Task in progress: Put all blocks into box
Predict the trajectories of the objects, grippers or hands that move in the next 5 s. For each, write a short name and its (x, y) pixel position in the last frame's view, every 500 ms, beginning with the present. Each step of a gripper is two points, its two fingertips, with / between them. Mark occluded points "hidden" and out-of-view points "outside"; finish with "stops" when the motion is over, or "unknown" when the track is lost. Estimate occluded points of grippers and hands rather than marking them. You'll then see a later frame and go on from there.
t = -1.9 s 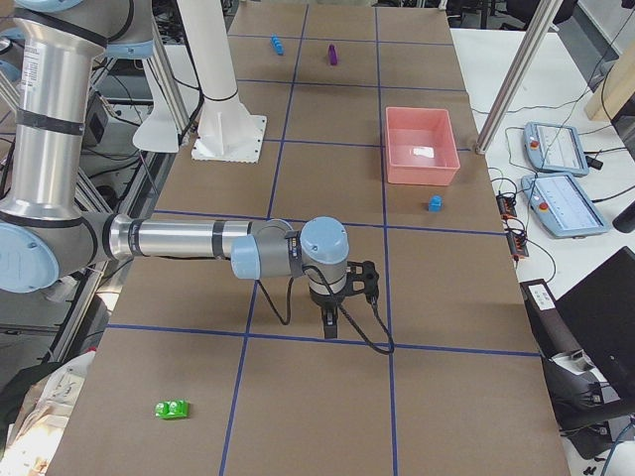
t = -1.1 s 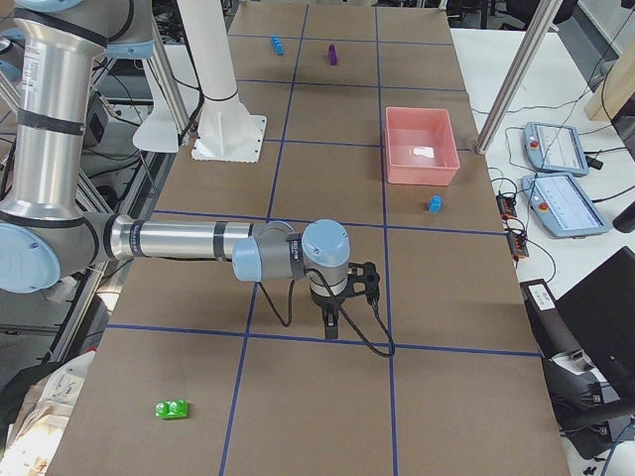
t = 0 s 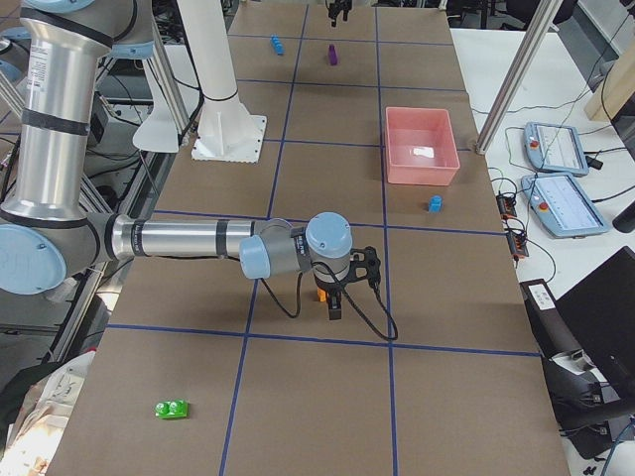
long blue block: (277, 45) (277, 45) (277, 45) (277, 45) (277, 45) (288, 48) (303, 54) (336, 59) (370, 73) (400, 89) (415, 109)
robot's left gripper: (342, 24)/(332, 29) (318, 38)/(306, 42) (299, 42)/(285, 45) (290, 43)/(275, 46) (283, 46)/(270, 48) (278, 48)/(272, 49) (301, 57)/(296, 59) (339, 64)/(334, 67) (368, 74)/(365, 77) (403, 93)/(401, 97) (426, 108)/(425, 113)
robot's right gripper: (331, 278)/(335, 311) (332, 263)/(332, 294) (331, 259)/(332, 290) (331, 259)/(332, 289) (331, 260)/(331, 291) (336, 259)/(336, 289) (356, 261)/(356, 290) (349, 259)/(352, 286) (335, 271)/(342, 297) (329, 278)/(335, 302) (323, 285)/(327, 300)

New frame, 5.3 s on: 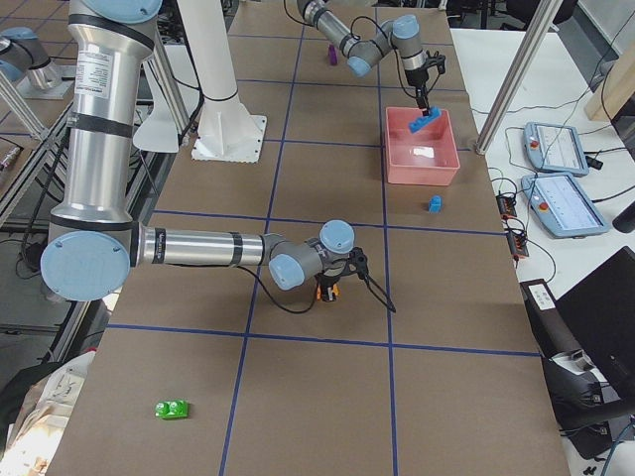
long blue block: (424, 120) (422, 129) (421, 137) (420, 145) stops
purple block: (332, 55) (332, 55) (332, 55) (332, 55) (332, 55) (332, 55) (331, 55) (332, 56) (351, 58) (370, 62) (390, 72)
orange block: (327, 292) (366, 242) (405, 192) (438, 151) (433, 157) (428, 163) (428, 164) (428, 164) hidden hidden hidden
robot's left gripper: (427, 111)/(426, 116) (421, 96)/(419, 106) (394, 80)/(387, 90) (370, 62)/(358, 72) (352, 48)/(337, 57) (340, 49)/(324, 55) (337, 54)/(321, 59) (331, 58)/(324, 59) (348, 57)/(342, 59) (373, 63)/(367, 66) (388, 69)/(384, 73)
robot's right gripper: (321, 286)/(323, 296) (346, 257)/(348, 267) (406, 190)/(405, 198) (437, 142)/(434, 148) (434, 130)/(430, 137) (436, 119)/(425, 136) (447, 116)/(436, 134) (453, 138)/(444, 158) (446, 180)/(441, 200) (438, 197)/(434, 216) (439, 195)/(435, 214)

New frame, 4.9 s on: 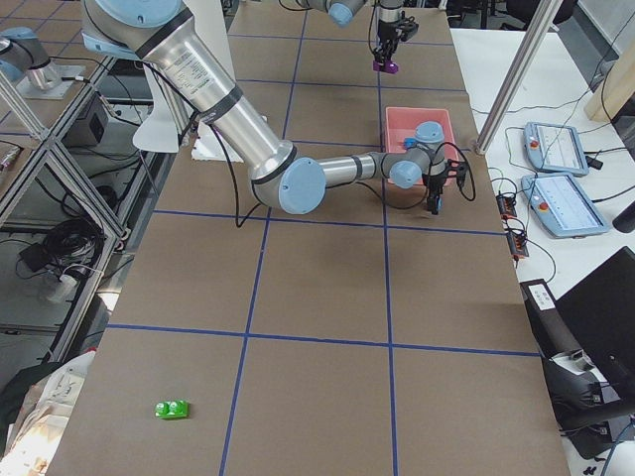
purple block: (385, 66) (402, 86) (419, 105) (417, 115) (415, 125) (414, 134) hidden (414, 134) stops
small blue block: (435, 203) (435, 203) (435, 203) (437, 189) (439, 174) (440, 162) stops
robot's left gripper: (386, 67)/(381, 71) (402, 81)/(398, 85) (419, 105)/(416, 110) (421, 107)/(416, 118) (417, 100)/(411, 111) (412, 90)/(407, 100) (395, 71)/(390, 81) (374, 52)/(368, 62) (363, 38)/(356, 49) (358, 33)/(353, 44) (355, 30)/(351, 40)
robot's right gripper: (439, 195)/(435, 214) (439, 196)/(435, 214) (438, 202)/(437, 209) (455, 188)/(454, 195) (457, 148)/(454, 156) (437, 135)/(432, 153) (420, 153)/(415, 175) (383, 208)/(380, 233) (322, 282)/(321, 312) (243, 338)/(241, 372) (196, 378)/(191, 415)

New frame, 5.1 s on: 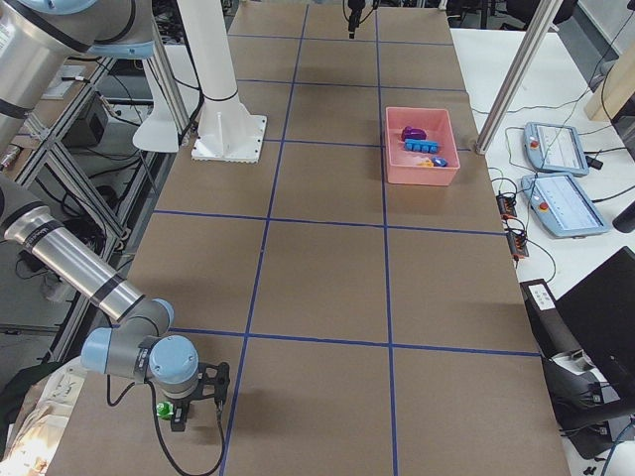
green block: (172, 409) (201, 395) (230, 382) (285, 332) (374, 231) (404, 188) (410, 169) (416, 152) stops
robot's left gripper: (355, 29)/(351, 40) (355, 28)/(351, 39) (356, 28)/(351, 39) (355, 28)/(351, 38) (355, 28)/(351, 38) (355, 28)/(351, 38) (355, 28)/(351, 38) (355, 26)/(350, 37) (354, 18)/(349, 28) (356, 7)/(350, 16) outside/(351, 8)
robot's right gripper: (189, 382)/(183, 420) (171, 392)/(162, 429) (189, 394)/(186, 408) (298, 336)/(297, 349) (388, 227)/(388, 237) (415, 151)/(415, 158) (417, 131)/(416, 141) (411, 137)/(407, 156) (395, 166)/(391, 189) (365, 231)/(365, 258) (348, 263)/(348, 295)

